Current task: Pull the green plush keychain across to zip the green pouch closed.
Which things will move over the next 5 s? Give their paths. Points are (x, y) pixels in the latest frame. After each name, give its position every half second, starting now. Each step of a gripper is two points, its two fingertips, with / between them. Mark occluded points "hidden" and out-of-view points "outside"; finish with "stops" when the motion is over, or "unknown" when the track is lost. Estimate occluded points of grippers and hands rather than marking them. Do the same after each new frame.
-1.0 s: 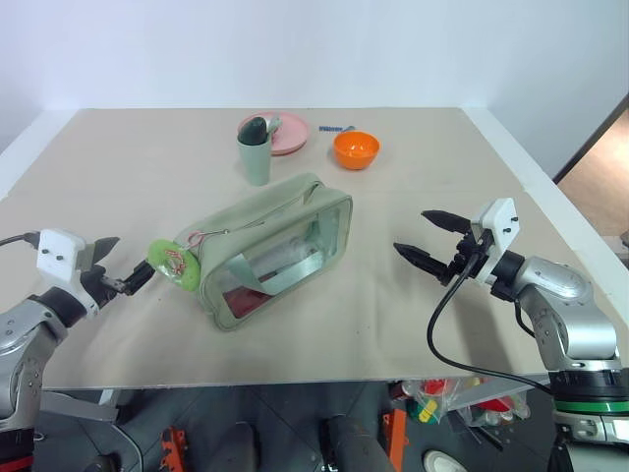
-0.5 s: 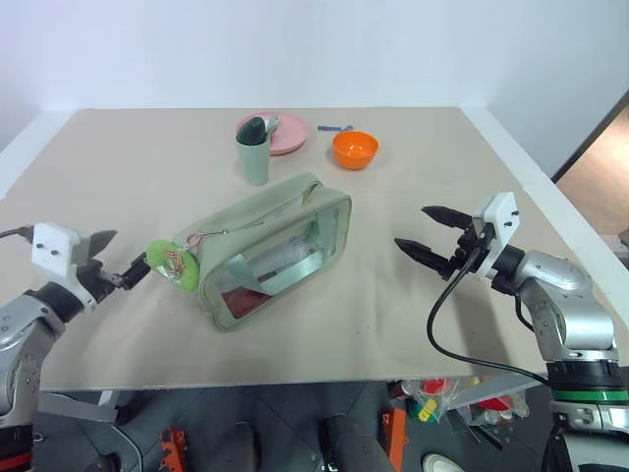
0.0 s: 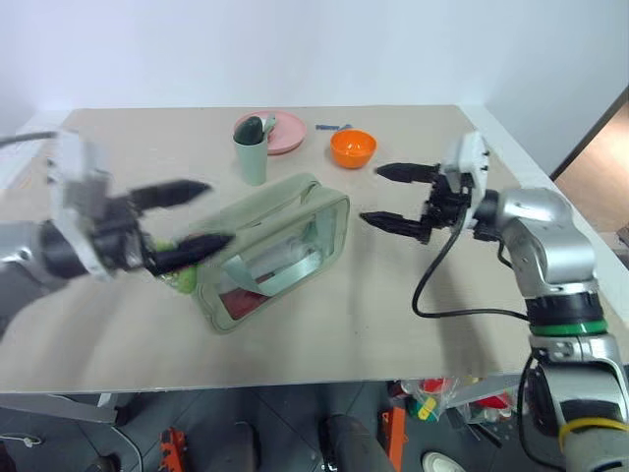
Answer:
green pouch with clear window: (268, 250) (264, 249) (269, 243) (287, 243) (304, 243) stops
green plush keychain: (174, 265) (172, 258) (178, 237) (195, 227) (213, 217) (216, 215) (214, 211) (209, 202) (282, 172) (289, 196) (282, 198)
left gripper: (212, 188)/(236, 237) (230, 210)/(255, 258) (224, 207)/(250, 253) (202, 203)/(233, 237) (180, 199)/(216, 221) (172, 214)/(204, 220) (190, 214)/(211, 215) (204, 202)/(209, 206) (273, 160)/(278, 165) (290, 182)/(300, 200) (232, 194)/(254, 227)
right gripper: (374, 170)/(358, 214) (336, 174)/(328, 211) (337, 196)/(331, 205) (359, 206)/(351, 214) (380, 215)/(371, 223) stops

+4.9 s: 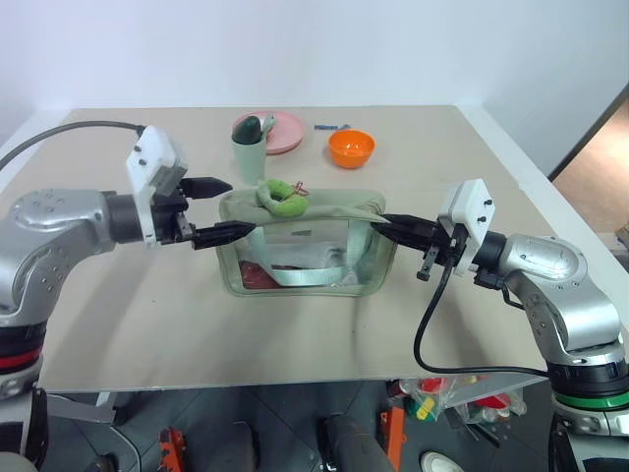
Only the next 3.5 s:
green pouch with clear window: (306, 241) (306, 241) (311, 243) (324, 241) (323, 241) (327, 237) (333, 233) (339, 228)
green plush keychain: (282, 198) (282, 198) (289, 195) (302, 193) (300, 195) (307, 176) (372, 185) (437, 195)
left gripper: (233, 188)/(257, 225) (227, 219)/(242, 233) (243, 223)/(251, 226) (257, 221)/(263, 225) (257, 220)/(263, 225) (262, 216)/(269, 221) (267, 213)/(274, 218) (271, 210)/(279, 214)
right gripper: (379, 215)/(371, 224) (379, 213)/(370, 222) (385, 194)/(366, 237) (314, 162)/(296, 218) (316, 196)/(313, 207) (321, 176)/(317, 187) (383, 184)/(379, 194) (444, 192)/(441, 200)

